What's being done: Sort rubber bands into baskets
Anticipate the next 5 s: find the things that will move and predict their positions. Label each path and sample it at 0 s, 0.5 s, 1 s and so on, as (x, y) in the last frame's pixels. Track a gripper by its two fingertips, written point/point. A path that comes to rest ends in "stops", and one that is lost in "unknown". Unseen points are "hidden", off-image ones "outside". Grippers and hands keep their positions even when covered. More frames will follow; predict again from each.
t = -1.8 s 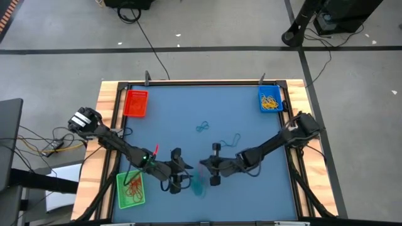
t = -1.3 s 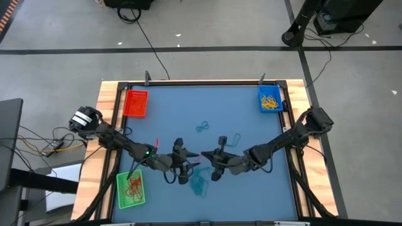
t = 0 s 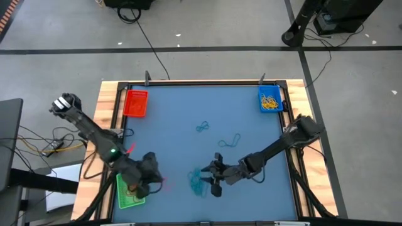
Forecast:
red rubber band: (166, 185) (139, 186) (134, 187) (135, 189) (137, 188) hidden (126, 189) (126, 189) (128, 189) stops
robot's left gripper: (163, 181)/(163, 181) (127, 190)/(127, 190) (133, 180)/(133, 182) (140, 170)/(140, 177) (138, 176)/(139, 183) (145, 171)/(146, 179) (146, 178)/(146, 186) (145, 183)/(145, 183) (129, 184)/(129, 184) (116, 188)/(116, 188) (131, 179)/(132, 185)
robot's right gripper: (200, 179)/(201, 171) (198, 183)/(199, 175) (197, 182)/(197, 175) (202, 160)/(204, 152) (206, 133)/(208, 126) (213, 131)/(214, 124) (212, 135)/(213, 128) (212, 134)/(213, 129) (208, 135)/(209, 129) (204, 138)/(206, 130) (205, 134)/(206, 126)

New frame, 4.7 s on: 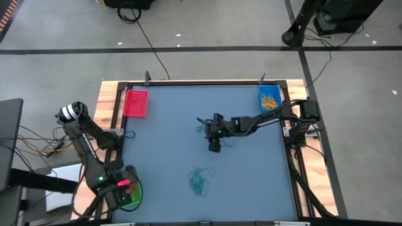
teal rubber band: (202, 127) (202, 127) (202, 127) (197, 124) (190, 121) (192, 117) (192, 116) (192, 115) hidden hidden hidden
robot's left gripper: (127, 184)/(127, 184) (130, 168)/(133, 178) (147, 141)/(151, 150) (176, 130)/(179, 139) (187, 113)/(188, 121) (188, 111)/(189, 117) (193, 113)/(194, 118) (192, 112)/(192, 112) (160, 96)/(160, 96) (141, 95)/(142, 95) (141, 99)/(147, 100)
robot's right gripper: (204, 138)/(206, 130) (206, 129)/(206, 122) (204, 130)/(204, 125) (204, 124)/(204, 124) (195, 116)/(195, 116) (197, 112)/(197, 112) (195, 112)/(195, 112) (196, 112)/(197, 110) (212, 132)/(214, 126) (215, 150)/(217, 144) (219, 154)/(221, 147)

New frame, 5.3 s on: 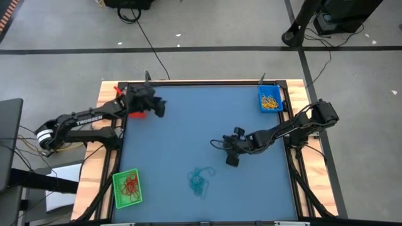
teal rubber band: hidden hidden hidden (209, 144) (204, 140) (201, 137) hidden hidden hidden hidden hidden
robot's left gripper: (162, 99)/(166, 102) (182, 112)/(184, 118) (199, 128)/(199, 134) (207, 137)/(207, 144) (208, 138)/(209, 143) (195, 123)/(195, 123) (160, 97)/(160, 97) (144, 89)/(145, 89) (131, 88)/(131, 88) (137, 97)/(139, 98) (130, 96)/(137, 98)
robot's right gripper: (225, 150)/(226, 144) (229, 144)/(230, 140) (223, 145)/(223, 145) (210, 142)/(210, 142) (207, 139)/(207, 139) (211, 140)/(212, 136) (215, 140)/(218, 134) (216, 142)/(218, 136) (219, 147)/(221, 141) (219, 155)/(221, 149) (217, 157)/(219, 151)

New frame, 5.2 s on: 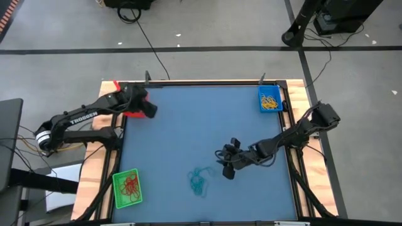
teal rubber band: (196, 180) (195, 179) (195, 178) (195, 174) (196, 167) (196, 164) (191, 155) (177, 126) hidden hidden hidden
teal rubber band: (204, 172) (202, 173) (200, 175) (198, 174) (197, 167) (197, 161) stops
teal rubber band: (197, 184) (197, 183) (197, 183) (197, 180) (197, 176) (198, 175) (200, 173) stops
robot's left gripper: (144, 102)/(150, 105) (178, 128)/(179, 135) (182, 148)/(181, 155) (191, 162)/(191, 169) (195, 160)/(196, 167) (196, 163)/(196, 164) (192, 152)/(192, 152) (169, 112)/(169, 112) (143, 91)/(143, 91) (130, 95)/(130, 95) (122, 92)/(122, 92)
robot's right gripper: (217, 162)/(219, 155) (202, 171)/(203, 164) (197, 175)/(198, 169) (197, 165)/(197, 165) (197, 162)/(197, 162) (199, 161)/(200, 161) (204, 164)/(205, 162) (212, 169)/(214, 166) (214, 174)/(217, 171) stops

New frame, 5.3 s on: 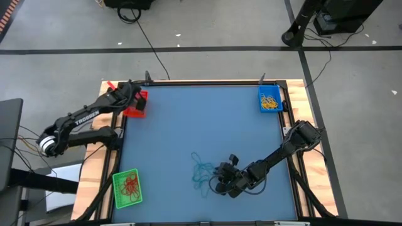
teal rubber band: (197, 161) (197, 161) (197, 161) (197, 161) (197, 161) (199, 162) (201, 163) (201, 158) (194, 146) (181, 130) (157, 113)
teal rubber band: (202, 172) (202, 172) (202, 172) (202, 172) (200, 171) (201, 170) (201, 168) (203, 165) (203, 163) stops
robot's left gripper: (130, 96)/(130, 96) (128, 96)/(134, 98) (131, 98)/(139, 101) (147, 101)/(153, 103) (177, 119)/(180, 125) (195, 145)/(196, 153) (200, 153)/(200, 161) (201, 154)/(201, 155) (201, 153)/(201, 153) (180, 124)/(180, 124) (146, 98)/(146, 98)
robot's right gripper: (214, 172)/(216, 168) (214, 175)/(216, 171) (212, 175)/(214, 171) (210, 172)/(211, 167) (206, 166)/(206, 162) (204, 161)/(205, 160) (204, 157)/(204, 157) (208, 159)/(208, 159) (207, 160)/(208, 157) (208, 163)/(211, 157) (208, 163)/(210, 157)

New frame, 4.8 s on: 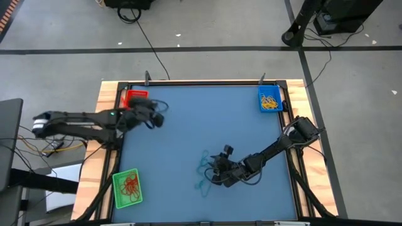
teal rubber band: (157, 113) hidden hidden hidden hidden (139, 104) stops
robot's left gripper: (159, 105)/(159, 105) (136, 92)/(136, 92) (130, 98)/(130, 98) (131, 99)/(133, 99) (151, 100)/(156, 102) (177, 118)/(179, 123) (184, 135)/(184, 141) (193, 147)/(193, 153) (203, 157)/(202, 163) (208, 160)/(207, 165) (208, 159)/(208, 162)
robot's right gripper: (208, 163)/(211, 157) (207, 164)/(209, 157) (207, 164)/(209, 158) (207, 165)/(209, 159) (210, 166)/(212, 161) (210, 163)/(211, 158) (208, 161)/(209, 161) (200, 159)/(200, 159) (203, 164)/(203, 163) (209, 161)/(209, 161) (213, 158)/(213, 158)

